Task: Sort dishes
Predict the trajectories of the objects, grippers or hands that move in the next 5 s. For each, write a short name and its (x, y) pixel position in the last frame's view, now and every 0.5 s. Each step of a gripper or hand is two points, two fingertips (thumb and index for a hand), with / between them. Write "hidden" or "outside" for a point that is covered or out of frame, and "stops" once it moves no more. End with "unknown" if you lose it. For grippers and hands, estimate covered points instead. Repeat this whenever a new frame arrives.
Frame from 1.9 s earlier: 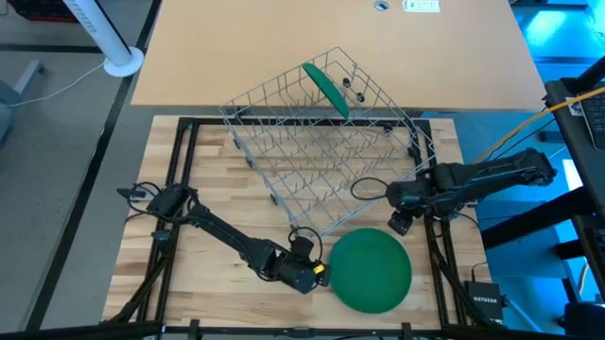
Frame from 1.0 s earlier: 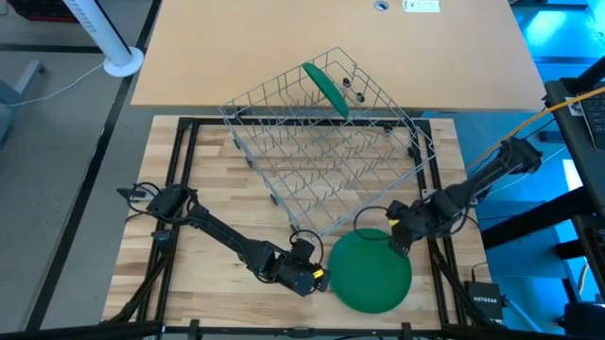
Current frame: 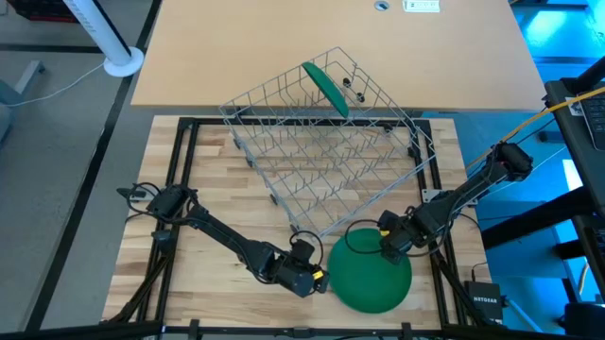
green plate: (370, 270) (368, 275) (367, 280) (363, 282) (358, 286) (353, 291) (343, 275) (324, 226) (305, 177) (289, 138) (279, 118)
robot's left gripper: (318, 268)/(325, 272) (318, 268)/(325, 272) (318, 267)/(325, 272) (318, 267)/(325, 272) (319, 270)/(324, 273) (320, 274)/(321, 274) (322, 276)/(322, 276) (311, 269)/(311, 269) (281, 188)/(282, 188) (246, 125)/(246, 125) (251, 110)/(251, 110)
robot's right gripper: (393, 242)/(395, 238) (394, 243)/(395, 242) (389, 245)/(389, 245) (382, 244)/(382, 244) (377, 248)/(377, 248) (381, 261)/(381, 261) (387, 281)/(389, 276) (383, 263)/(383, 256) (387, 193)/(388, 185) (389, 166)/(391, 158) (371, 197)/(374, 190)

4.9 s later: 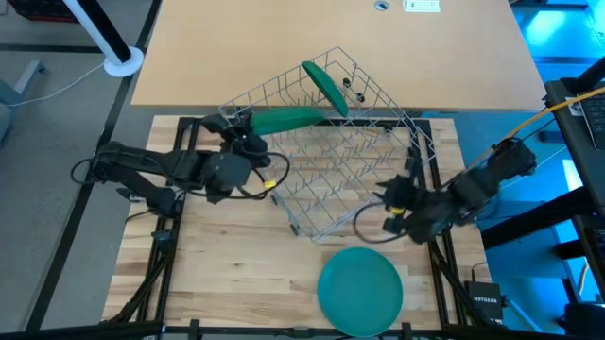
green plate: (280, 120) (277, 109) (277, 103) (280, 101) (283, 99) (285, 97) (285, 97) (281, 100) (281, 99) (288, 92) (289, 92)
robot's left gripper: (251, 113)/(251, 113) (255, 98)/(256, 98) (257, 90)/(258, 91) (259, 83)/(259, 83) (263, 82)/(263, 82) (263, 82)/(263, 82) (263, 82)/(263, 82) (268, 81)/(268, 81) (287, 88)/(287, 88) (298, 82)/(298, 82) (296, 84)/(296, 84)
robot's right gripper: (374, 193)/(377, 185) (368, 202)/(370, 196) (364, 210)/(366, 203) (360, 207)/(360, 200) (360, 201)/(360, 199) (362, 209)/(362, 205) (363, 204)/(363, 194) stops

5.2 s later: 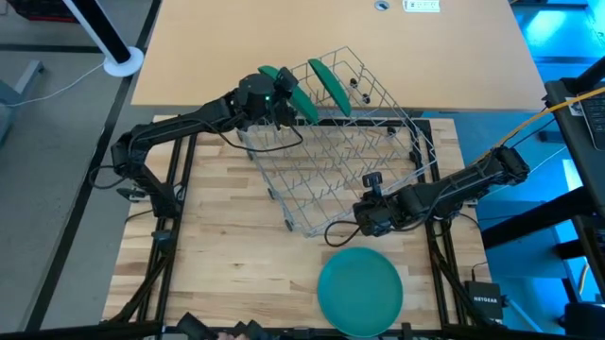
green plate: (288, 94) (287, 94) (287, 101) (286, 110) (284, 112) stops
human hand: (243, 336)/(223, 334) (254, 330)/(233, 328) (258, 333)/(237, 331) (256, 334)/(232, 333) outside outside outside outside outside outside outside
robot's left gripper: (295, 83)/(295, 83) (298, 85)/(298, 85) (296, 97)/(296, 97) (296, 107)/(293, 110) (297, 113)/(291, 121) (292, 122)/(287, 129) (295, 136)/(291, 144) (293, 161)/(292, 171) (292, 198)/(293, 210) (312, 251)/(314, 264) (317, 273)/(321, 282)
robot's right gripper: (363, 200)/(363, 198) (363, 201)/(363, 198) (363, 201)/(363, 198) (363, 201)/(363, 198) (363, 201)/(363, 198) (363, 201)/(363, 198) (361, 200)/(361, 198) (361, 206)/(361, 204) (363, 214)/(361, 205) (375, 210)/(372, 200) (373, 211)/(370, 199)

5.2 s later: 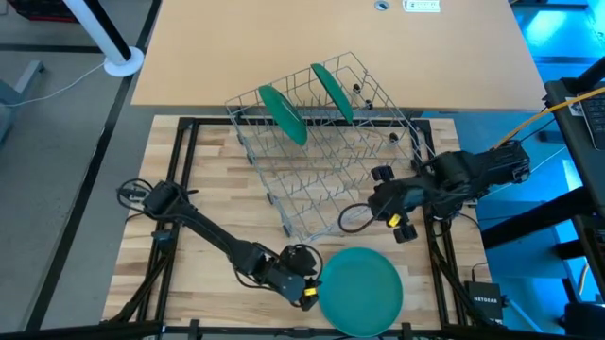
teal plate: (360, 292) (360, 292) (361, 293) (356, 302) (352, 310) (350, 312) (349, 310) stops
robot's left gripper: (316, 273)/(321, 282) (314, 275)/(319, 283) (320, 274)/(325, 282) (322, 274)/(324, 278) (322, 275)/(323, 276) (320, 276)/(322, 279) (325, 270)/(325, 270) stops

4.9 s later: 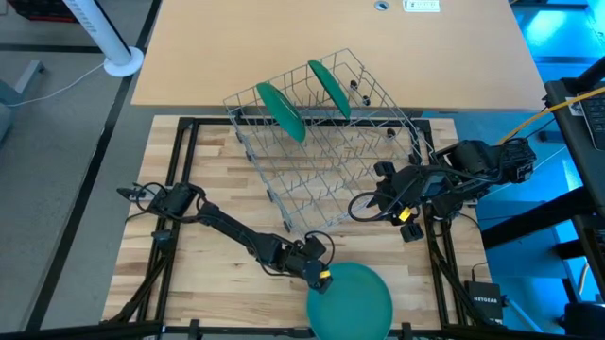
teal plate: (350, 307) (354, 306) (357, 311) (360, 308) (358, 280) (362, 214) (369, 165) (362, 145) (358, 138) stops
robot's left gripper: (327, 267)/(327, 267) (331, 266)/(331, 266) (334, 270)/(334, 270) (339, 274)/(339, 274) (336, 237)/(336, 237) (332, 178)/(332, 178) (339, 129)/(339, 129) (344, 114)/(344, 114) stops
robot's right gripper: (373, 220)/(369, 207) (374, 220)/(370, 207) (376, 224)/(371, 211) (385, 221)/(380, 209) (403, 200)/(397, 186) (422, 167)/(417, 152) (427, 152)/(423, 137) (425, 134)/(423, 119) (390, 122)/(397, 109) (377, 136)/(384, 123) (416, 141)/(422, 133)

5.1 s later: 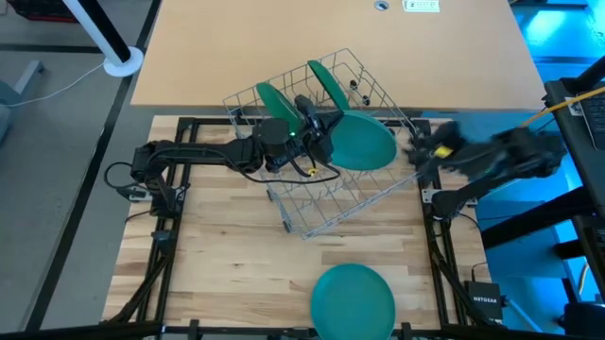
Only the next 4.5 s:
teal plate: (355, 141) (353, 141) (350, 139) (348, 140) (349, 149) (351, 157) (353, 159) (359, 142) (373, 124) (386, 114)
robot's left gripper: (343, 112)/(343, 112) (341, 113)/(341, 113) (339, 109)/(339, 109) (339, 112)/(339, 112) (343, 121)/(343, 121) (345, 130)/(345, 130) (345, 130)/(345, 130) (320, 92)/(324, 98) (284, 80)/(290, 85) (282, 84)/(287, 90)
robot's right gripper: (401, 151)/(407, 143) (380, 145)/(388, 136) (379, 144)/(387, 135) (380, 139)/(389, 130) (379, 140)/(389, 131) (376, 145)/(384, 136) (381, 138)/(382, 137) (392, 125)/(393, 125) (407, 109)/(408, 109) (413, 106)/(414, 106)

